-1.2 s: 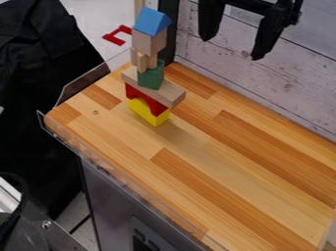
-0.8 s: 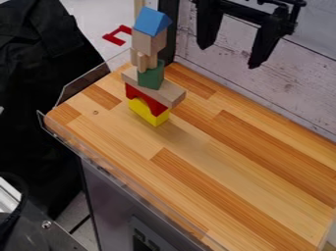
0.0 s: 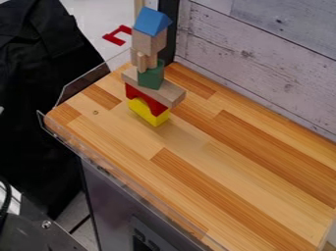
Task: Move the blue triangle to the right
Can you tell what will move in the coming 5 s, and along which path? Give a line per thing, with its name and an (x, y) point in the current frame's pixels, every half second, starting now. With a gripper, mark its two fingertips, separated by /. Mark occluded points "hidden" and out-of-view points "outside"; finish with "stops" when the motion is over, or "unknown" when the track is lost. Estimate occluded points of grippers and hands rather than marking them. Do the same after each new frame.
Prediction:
blue triangular block: (152, 21) (152, 21) (152, 21) (152, 21) (152, 21) (152, 22) (151, 21) (166, 18) (181, 16) (235, 54) (267, 100)
black robot gripper: outside outside outside (124, 3)/(169, 13) (125, 12)/(169, 21) (128, 23)/(166, 31) (133, 26)/(163, 32) (147, 24)/(179, 30) (162, 23)/(195, 28) (216, 58)/(250, 67) (248, 101)/(280, 116)

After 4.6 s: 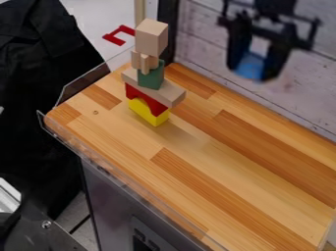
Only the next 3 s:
blue triangular block: (251, 67) (271, 109) (274, 139) (273, 162) (274, 180) stops
black robot gripper: (233, 70)/(267, 81) (251, 109)/(283, 124) (255, 138)/(283, 155) (256, 161)/(283, 177) (256, 176)/(287, 193) (244, 96)/(291, 116) (233, 50)/(281, 70)

